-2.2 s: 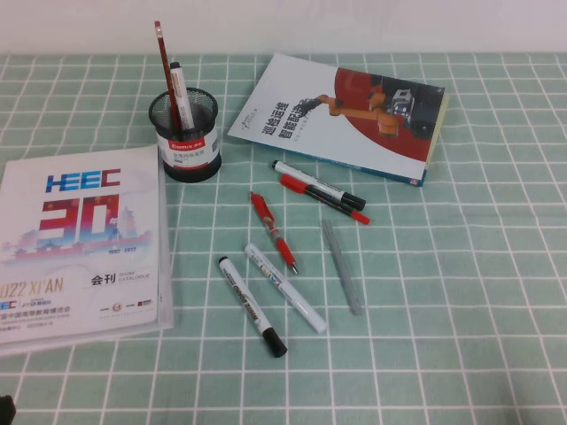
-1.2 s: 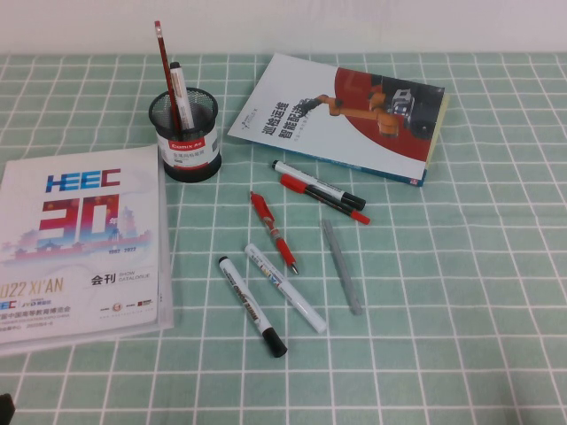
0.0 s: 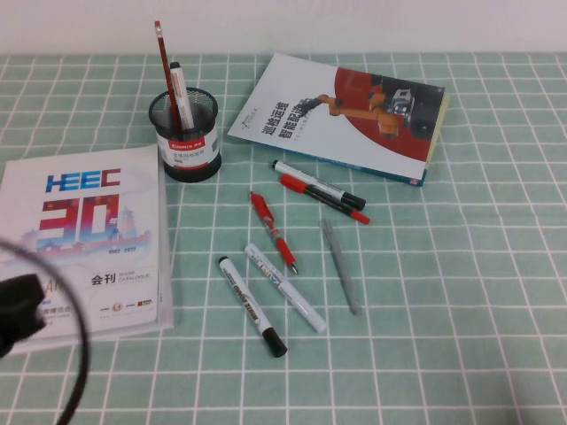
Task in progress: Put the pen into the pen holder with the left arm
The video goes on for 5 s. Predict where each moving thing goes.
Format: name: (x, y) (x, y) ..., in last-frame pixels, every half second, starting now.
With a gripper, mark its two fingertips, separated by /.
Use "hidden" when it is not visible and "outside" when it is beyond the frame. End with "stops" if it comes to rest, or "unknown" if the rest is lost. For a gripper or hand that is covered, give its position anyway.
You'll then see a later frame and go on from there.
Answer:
white marker with black cap: (252, 306) (252, 306) (252, 306) (252, 306) (252, 306) (252, 306) (252, 306) (256, 306) (271, 251) (257, 146) (198, 49)
robot's left gripper: (32, 285)/(32, 285) (127, 270)/(127, 270) (208, 282)/(208, 282) (232, 305)/(232, 305) (250, 283)/(242, 295) (250, 284)/(232, 306) (253, 288)/(235, 309) (248, 298)/(243, 305) (240, 287)/(235, 294) (274, 160)/(279, 169) (169, 63)/(180, 65)

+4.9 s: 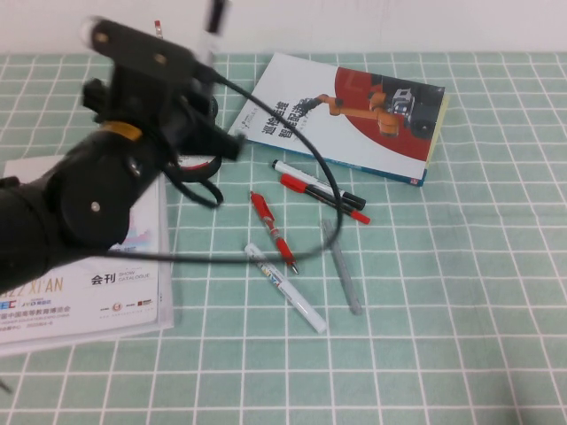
white marker with black cap: (207, 52) (172, 39) (171, 46) (173, 54) (176, 85) (180, 113) stops
robot's left gripper: (196, 83)/(206, 87) (168, 37)/(178, 38) (179, 48)/(187, 47) (172, 70)/(180, 69) (172, 70)/(180, 70) (160, 60)/(180, 60) (124, 10)/(139, 11) (56, 70)/(56, 70) (60, 208)/(60, 208) outside outside

